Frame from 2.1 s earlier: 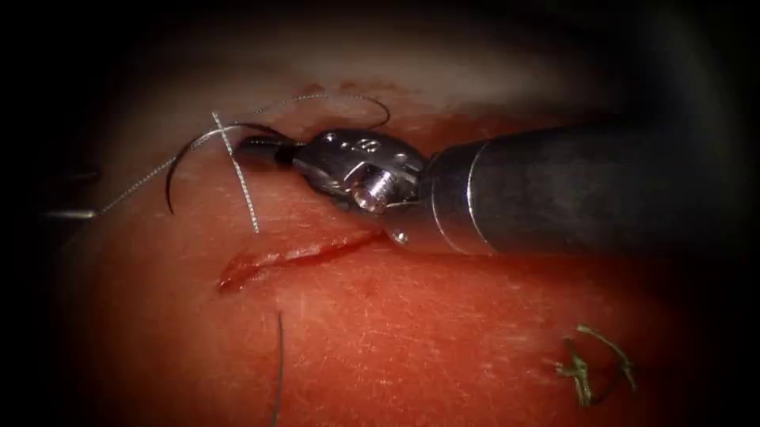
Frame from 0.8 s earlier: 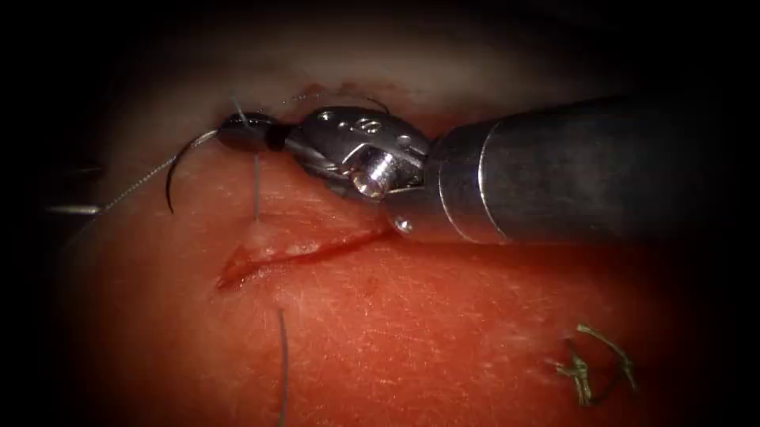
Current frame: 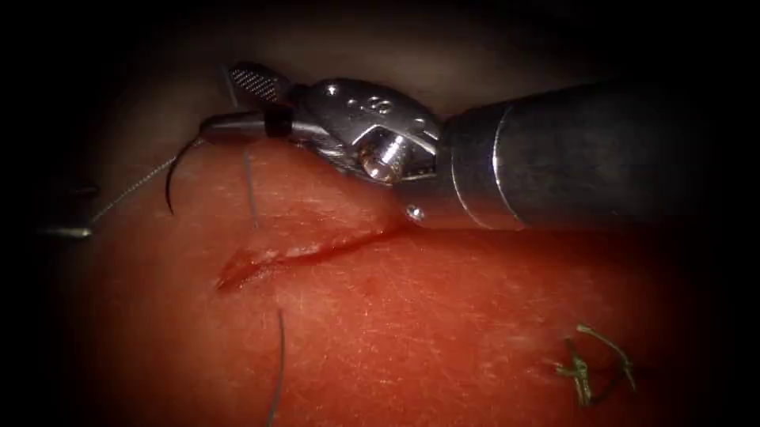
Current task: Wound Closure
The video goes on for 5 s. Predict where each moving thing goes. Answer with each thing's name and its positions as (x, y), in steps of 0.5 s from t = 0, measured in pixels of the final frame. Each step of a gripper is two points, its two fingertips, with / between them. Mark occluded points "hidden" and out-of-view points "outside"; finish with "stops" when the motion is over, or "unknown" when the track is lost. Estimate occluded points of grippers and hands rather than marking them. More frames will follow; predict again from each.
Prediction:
braided suture thread: (237, 213) (237, 213) (237, 213) (237, 213) (237, 213) (237, 213) (234, 213) (230, 213) (226, 213) stops
left gripper: (97, 190)/(91, 232) (195, 297)/(186, 342) (256, 356)/(244, 395) (294, 382)/(278, 411) (331, 408)/(311, 425) (303, 415)/(300, 425) (293, 383)/(291, 395) (284, 350)/(281, 365) (274, 318)/(272, 334) (272, 314)/(270, 332) (270, 310)/(268, 329)
right gripper: (230, 69)/(199, 128) (295, 86)/(266, 149) (321, 96)/(294, 162) (322, 102)/(295, 169) (323, 108)/(297, 177) (321, 110)/(297, 178) (306, 170)/(296, 244) (291, 231)/(296, 309) (277, 291)/(296, 375) (270, 300)/(281, 361) (263, 310)/(267, 348)

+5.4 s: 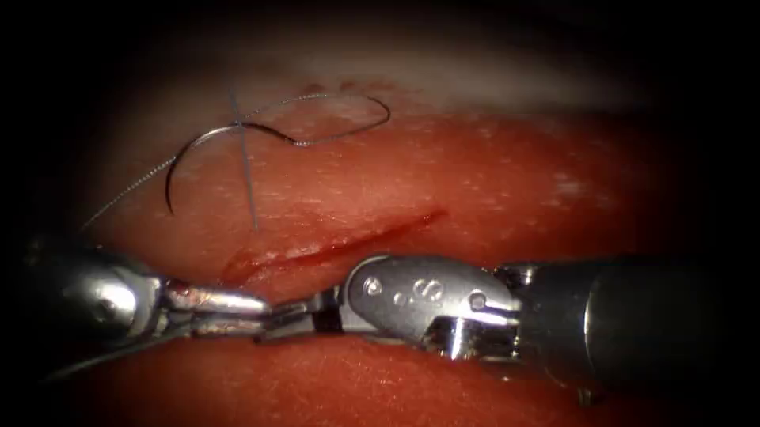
braided suture thread: (220, 211) (226, 208) (232, 202) (232, 202) (228, 196) (233, 192) (235, 192) (237, 194) (240, 195) (246, 196) (256, 197)
left gripper: (268, 307)/(266, 326) (247, 240)/(252, 323) (218, 263)/(203, 351) (196, 281)/(180, 358) (159, 292)/(158, 321) (183, 274)/(182, 293) (227, 263)/(224, 285) (256, 258)/(255, 280) (275, 243)/(275, 264) (275, 219)/(276, 259) (250, 220)/(244, 295)
right gripper: (258, 318)/(255, 337) (308, 278)/(309, 292) (336, 247)/(337, 260) (338, 242)/(340, 254) (341, 243)/(342, 256) (343, 222)/(344, 292) (379, 184)/(368, 263) (316, 204)/(311, 292) (294, 224)/(293, 276) (321, 227)/(321, 240) (374, 209)/(374, 224)

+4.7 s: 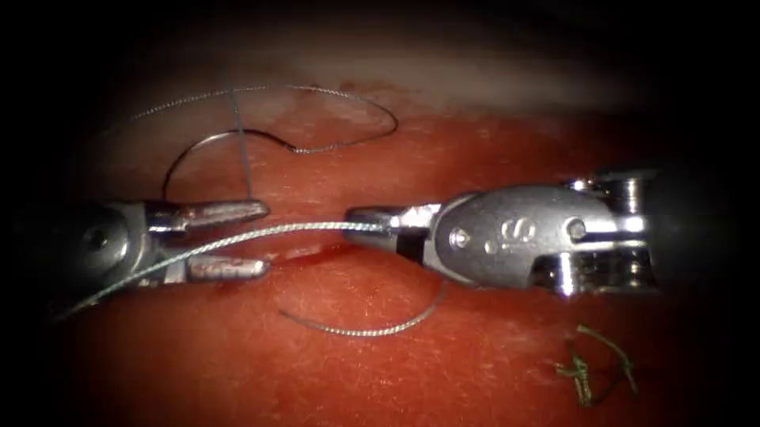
braided suture thread: (249, 197) (258, 196) (256, 195) (256, 195) (253, 194) (247, 191) (239, 187) (236, 185) (241, 190) (249, 202) (254, 206)
left gripper: (268, 209)/(270, 268) (239, 229)/(231, 304) (217, 254)/(209, 304) (211, 247)/(206, 290) (189, 242)/(187, 267) (155, 225)/(155, 245) (115, 210)/(115, 229) (104, 212)/(104, 230) (143, 210)/(143, 229) (202, 216)/(202, 234) (242, 253)/(241, 269)
right gripper: (344, 218)/(344, 232) (383, 206)/(383, 222) (382, 206)/(382, 223) (384, 206)/(384, 223) (381, 201)/(382, 251) (375, 196)/(376, 291) (383, 210)/(381, 291) (423, 228)/(421, 241) (348, 202)/(347, 216) (289, 215)/(287, 229) (232, 187)/(224, 237)

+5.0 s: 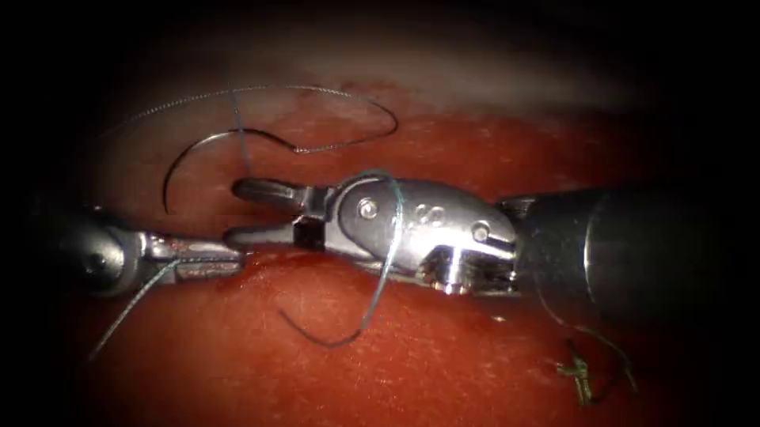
braided suture thread: (254, 206) (237, 202) (232, 190) (235, 186) (242, 191) (242, 189) (240, 183) (235, 173) (229, 167) (224, 164) (221, 162)
left gripper: (242, 253)/(241, 269) (196, 261)/(195, 279) (214, 187)/(215, 206) (257, 147)/(258, 166) (272, 175)/(272, 192) (259, 208)/(257, 223) (248, 215)/(246, 230) (244, 186)/(243, 202) (239, 170)/(239, 186) (232, 166)/(232, 181) (227, 171)/(227, 185)
right gripper: (232, 187)/(224, 237) (247, 161)/(227, 240) (232, 188)/(218, 265) (217, 213)/(210, 293) (216, 211)/(212, 288) (230, 174)/(221, 238) (243, 132)/(229, 180) (246, 94)/(226, 135) (233, 80)/(207, 127) (216, 75)/(187, 125) (225, 76)/(191, 125)

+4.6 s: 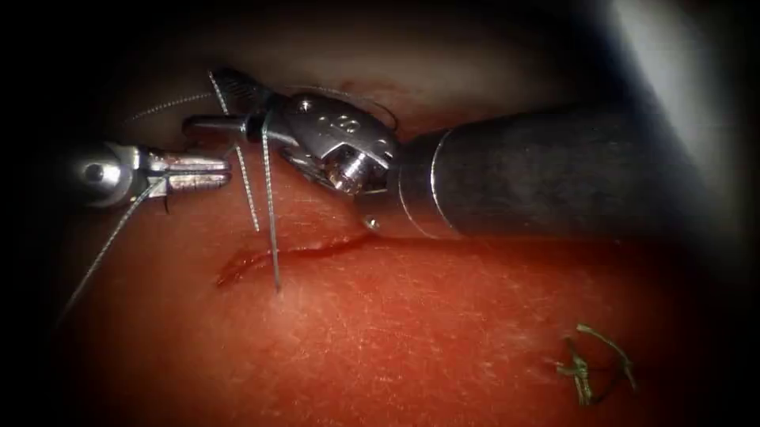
braided suture thread: (223, 164) (221, 161) (221, 159) (235, 149) (241, 152) (248, 156) (267, 158) (276, 159) (272, 161) (264, 164) (255, 169)
left gripper: (230, 165)/(230, 180) (227, 172)/(227, 186) (220, 178)/(220, 192) (180, 101)/(182, 116) (192, 51)/(194, 66) outside outside outside outside outside outside
right gripper: (213, 74)/(183, 125) (228, 77)/(194, 125) (216, 89)/(213, 100) (229, 148)/(224, 160) (251, 225)/(246, 236) (274, 306)/(269, 319) (284, 353)/(279, 366) (277, 371)/(273, 384) (279, 369)/(272, 400) (283, 364)/(274, 417) (294, 339)/(279, 412)

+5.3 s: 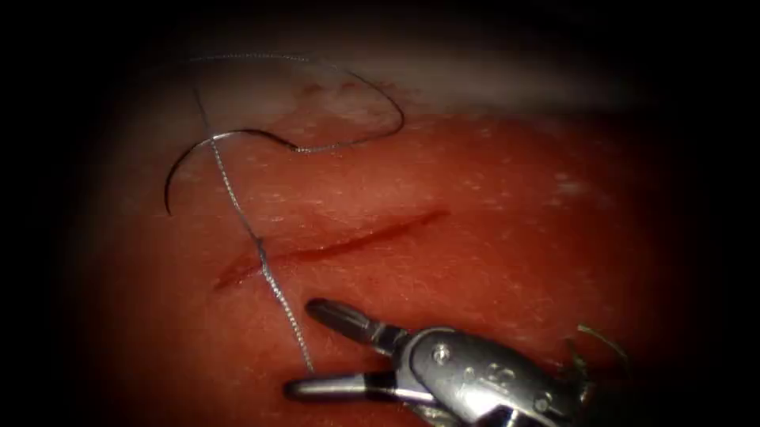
braided suture thread: (249, 173) (242, 185) (233, 213) (238, 220) stops
left gripper: (180, 62)/(183, 76) (87, 161)/(88, 180) (184, 287)/(184, 311) (224, 324)/(223, 348) (256, 341)/(255, 363) (258, 285)/(258, 302) (260, 257)/(260, 272) (257, 235)/(257, 250) (235, 223)/(234, 239) (219, 234)/(219, 248) (207, 238)/(207, 251)
right gripper: (306, 306)/(284, 389) (213, 209)/(195, 281) (183, 193)/(167, 251) (199, 160)/(187, 207) (217, 133)/(209, 172) (231, 146)/(240, 188) (229, 202)/(259, 261) (249, 261)/(286, 306) (261, 320)/(307, 350) (275, 352)/(314, 372) (283, 372)/(293, 378)

